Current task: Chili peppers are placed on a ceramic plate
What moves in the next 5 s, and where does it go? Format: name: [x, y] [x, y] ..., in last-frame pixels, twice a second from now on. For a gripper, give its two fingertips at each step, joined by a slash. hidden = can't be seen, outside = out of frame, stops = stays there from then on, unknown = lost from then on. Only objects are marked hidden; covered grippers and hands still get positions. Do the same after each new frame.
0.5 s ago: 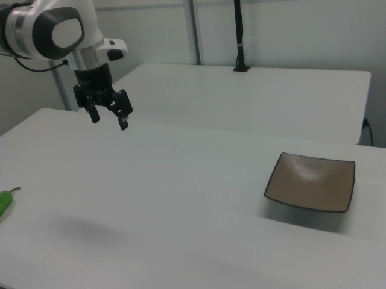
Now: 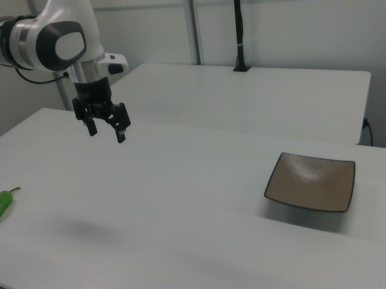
green chili pepper: [2, 204] [2, 204] [2, 204] [2, 204] [1, 205] [1, 205] [11, 198] [22, 190] [57, 178] [105, 165] [151, 154]
gripper: [121, 141]/[96, 135] [84, 152]/[57, 147] [34, 156]/[5, 151] [10, 179]/outside [8, 197]/outside [6, 207]/outside [2, 210]/outside [20, 198]/[9, 197] [68, 174]/[58, 174] [120, 157]/[109, 157] [158, 152]/[147, 152]

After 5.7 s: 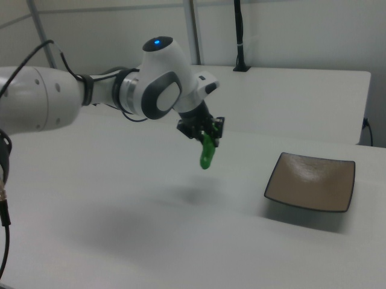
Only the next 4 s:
green chili pepper: [208, 150] [245, 161] [283, 171] [312, 180] [312, 179] [308, 180] [305, 180] stops
gripper: [216, 145]/[206, 146] [262, 144]/[251, 144] [290, 154]/[278, 154] [298, 155]/[270, 153] [281, 156]/[253, 152] [233, 158]/[205, 148] [187, 136]/[162, 125] [138, 126]/[113, 117] [128, 133]/[104, 125]

